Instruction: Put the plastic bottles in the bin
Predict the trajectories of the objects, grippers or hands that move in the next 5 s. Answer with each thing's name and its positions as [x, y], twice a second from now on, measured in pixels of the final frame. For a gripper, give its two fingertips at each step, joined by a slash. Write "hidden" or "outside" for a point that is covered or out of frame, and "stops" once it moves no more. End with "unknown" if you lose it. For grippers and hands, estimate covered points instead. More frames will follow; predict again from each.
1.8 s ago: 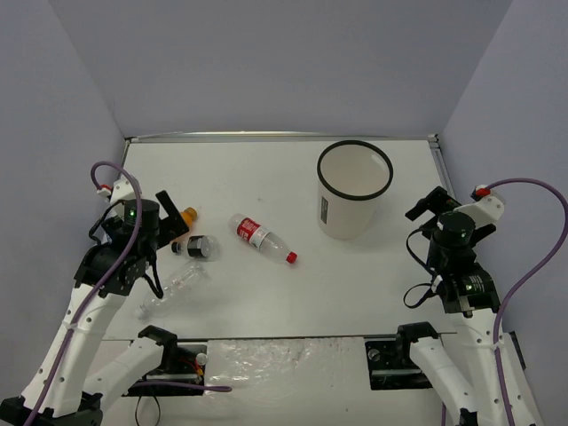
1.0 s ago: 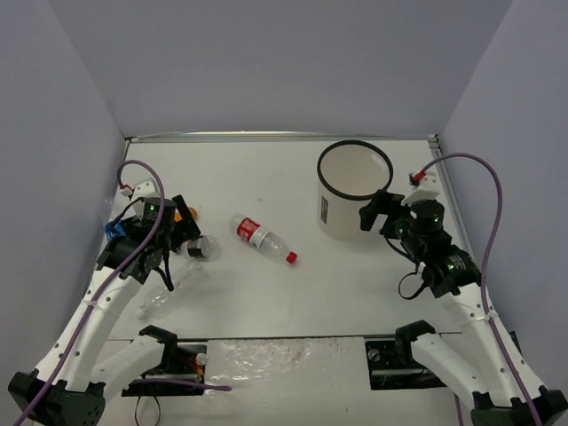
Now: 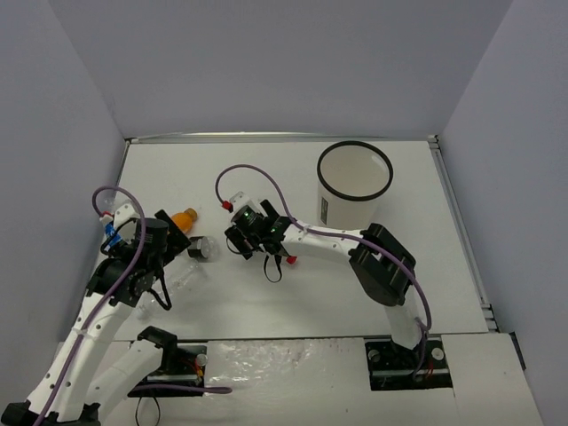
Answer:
clear bottle with red label: [262, 238] [256, 235] [288, 162] [351, 129] [353, 181] [349, 197] [344, 192] stops
clear unlabelled bottle: [173, 289] [173, 289] [173, 289] [173, 289] [173, 289] [173, 289] [174, 289] [177, 285] [180, 265] [239, 237] [261, 234]
robot's left gripper: [149, 257]/[179, 235] [141, 269]/[169, 243] [138, 276]/[163, 248] [149, 285]/[171, 255] [153, 304]/[167, 271] [160, 309]/[169, 275] [165, 308]/[170, 275] [170, 301]/[175, 271] [168, 282]/[175, 263] [234, 236]/[250, 233] [262, 226]/[279, 233]
robot's right gripper: [249, 245]/[273, 226] [251, 242]/[267, 231] [258, 173]/[273, 166] [355, 111]/[374, 111] [356, 138]/[391, 142] [383, 139]/[425, 140] [386, 179]/[424, 179] [388, 193]/[425, 193] [391, 196]/[428, 197] [341, 200]/[372, 190] [348, 199]/[376, 191]

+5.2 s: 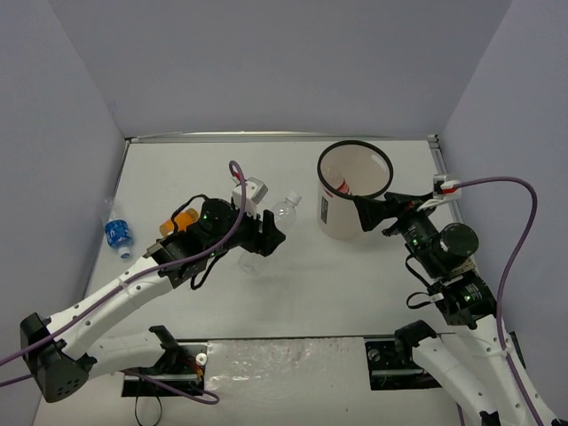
clear bottle with red label: [343, 190] [343, 190] [343, 190] [343, 190] [343, 190] [343, 190] [343, 189] [343, 185] [346, 185] [357, 185] [359, 185]
clear unlabelled bottle: [269, 233] [280, 229] [274, 239] [294, 214] [329, 163] [352, 169] [355, 183] [357, 186] [356, 189] [350, 192] [350, 192]
small bottle with black label: hidden hidden hidden hidden [196, 247] [196, 247] [196, 247] [196, 247] [201, 242] [212, 232] [250, 246]
robot's left gripper: [267, 225]/[283, 234] [280, 222]/[295, 233] [276, 231]/[291, 242] [255, 228]/[282, 243] [196, 235]/[232, 229] [168, 246]/[198, 228] [166, 255]/[192, 233] [174, 256]/[195, 231] [191, 253]/[201, 237] [205, 233]/[218, 223] [250, 236]/[262, 244]
robot's right gripper: [355, 196]/[384, 192] [337, 193]/[361, 188] [276, 222]/[294, 215] [285, 209]/[298, 206] [355, 120]/[377, 122] [372, 129]/[393, 130] [359, 145]/[396, 148] [369, 145]/[411, 152] [347, 177]/[384, 179] [324, 195]/[357, 191] [277, 223]/[300, 212]

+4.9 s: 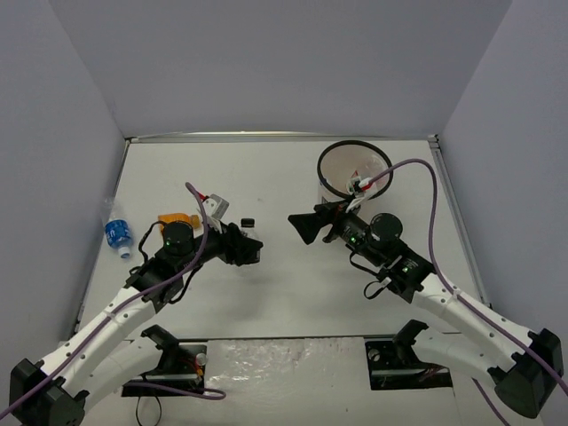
small bottle with black label: [249, 244] [254, 254] [268, 252] [300, 223] [343, 168] [348, 163] [348, 175] stops
orange bottle: [178, 223] [181, 229] [182, 233] [183, 235] [184, 237] [185, 237] [185, 237] [185, 237] [188, 239] [194, 238] [204, 232]
robot's left gripper: [247, 233]/[260, 240] [259, 243]/[269, 255] [256, 240]/[275, 262] [228, 229]/[256, 239] [180, 231]/[212, 219] [160, 236]/[188, 218] [173, 219]/[202, 212] [169, 228]/[199, 222] [174, 239]/[204, 234] [180, 244]/[206, 241] [196, 240]/[213, 237]
robot's right gripper: [290, 217]/[314, 206] [252, 238]/[273, 226] [253, 232]/[261, 229] [309, 189]/[320, 188] [365, 123]/[378, 125] [344, 128]/[375, 133] [342, 137]/[376, 143] [347, 135]/[380, 141] [353, 139]/[386, 145] [370, 155]/[404, 161] [352, 182]/[383, 181]

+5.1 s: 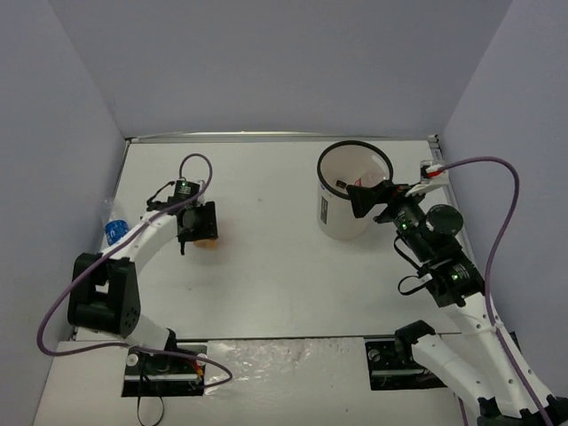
orange bottle: [206, 232] [272, 237] [270, 236] [278, 234] [327, 174] [348, 162] [350, 173] stops
clear bottle with blue label: [116, 228] [116, 228] [116, 228] [116, 228] [116, 228] [116, 228] [116, 228] [118, 228] [118, 226] [125, 226] [152, 226]
robot's left gripper: [200, 239]/[216, 237] [259, 241]/[272, 251] [262, 245]/[274, 255] [253, 244]/[276, 264] [233, 237]/[262, 249] [208, 236]/[243, 239] [163, 231]/[197, 219] [120, 236]/[150, 218] [101, 227]/[128, 211] [115, 237]/[135, 225] [154, 223]/[170, 214]
robot's right gripper: [348, 186]/[378, 184] [292, 225]/[315, 217] [267, 229]/[281, 226] [274, 225]/[289, 223] [314, 172]/[334, 173] [363, 132]/[383, 138] [345, 140]/[380, 149] [367, 134]/[404, 146] [362, 143]/[397, 156] [358, 146]/[391, 160] [356, 173]/[384, 184]

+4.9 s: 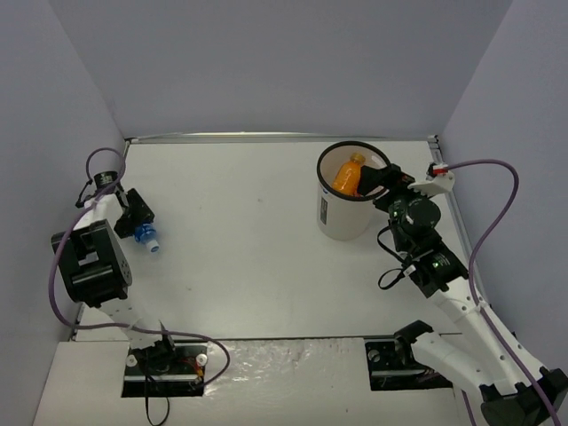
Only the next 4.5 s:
clear bottle with blue label: [139, 225] [204, 232] [268, 240] [292, 233] [329, 164] [339, 143] [338, 157] [338, 162] stops
robot's left gripper: [136, 231]/[151, 221] [247, 218]/[262, 225] [278, 240]/[290, 251] [284, 238]/[303, 257] [253, 228]/[279, 246] [191, 217]/[228, 221] [175, 217]/[213, 215] [176, 223]/[213, 220] [168, 229]/[204, 222] [154, 241]/[190, 229]
robot's right gripper: [364, 166]/[393, 180] [300, 201]/[326, 202] [283, 209]/[306, 208] [287, 209]/[302, 211] [317, 151]/[339, 155] [353, 97]/[376, 103] [343, 125]/[365, 130] [354, 120]/[391, 130] [410, 159]/[445, 181] [403, 212]/[435, 233]

